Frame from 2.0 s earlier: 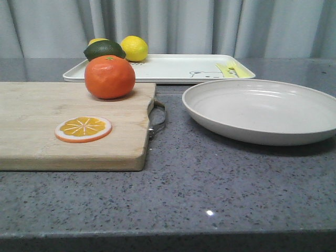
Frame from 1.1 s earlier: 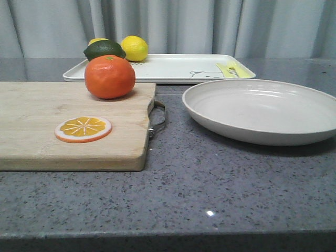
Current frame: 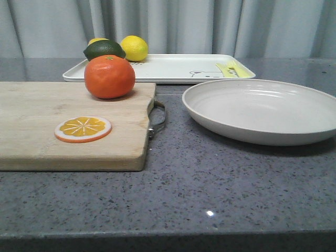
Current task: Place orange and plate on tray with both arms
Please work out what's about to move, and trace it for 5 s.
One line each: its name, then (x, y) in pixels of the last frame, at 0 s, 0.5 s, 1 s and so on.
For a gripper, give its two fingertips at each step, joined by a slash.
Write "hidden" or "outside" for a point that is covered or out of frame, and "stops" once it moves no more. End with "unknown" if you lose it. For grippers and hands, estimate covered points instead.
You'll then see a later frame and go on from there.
whole orange: (110, 77) (110, 77) (110, 77) (110, 77) (109, 77) (108, 77) (122, 67) (162, 44) (255, 94) stops
robot's left gripper: outside outside outside (17, 29)/(54, 20) (85, 45)/(120, 36) (90, 67)/(124, 61) (95, 76)/(123, 70) (150, 45)/(179, 37) (238, 89)/(274, 87) (237, 92)/(277, 90) (246, 68)/(287, 64)

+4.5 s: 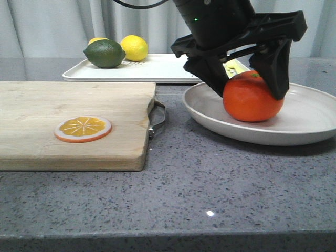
whole orange: (254, 96) (255, 97) (256, 97) (256, 97) (256, 97) (256, 97) (256, 97) (259, 97) (253, 95) (228, 56) (202, 48)
round white plate: (265, 111) (265, 111) (265, 111) (265, 111) (265, 111) (265, 111) (265, 111) (269, 111) (263, 110) (244, 68) (215, 58)
robot's left gripper: (237, 92)/(277, 90) (246, 68)/(287, 64) (239, 17)/(245, 15) outside outside outside outside outside outside outside outside
robot's right gripper: outside outside outside outside outside outside (325, 98)/outside (327, 107)/outside (325, 104)/(331, 105) (307, 63)/(309, 64) (261, 38)/(263, 39)

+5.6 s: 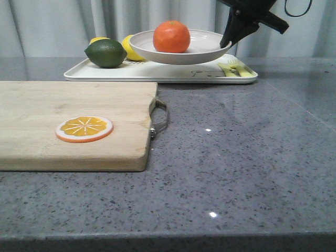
whole orange: (172, 38) (164, 40) (162, 52) (160, 57) (157, 58) stops
round white plate: (180, 47) (172, 48) (169, 59) (168, 64) stops
robot's right gripper: (228, 46)/(230, 47) (218, 51)/(220, 52) (215, 64)/(217, 65) (212, 62)/(220, 67) (219, 54)/(228, 59) (233, 28)/(233, 28) outside outside outside outside outside

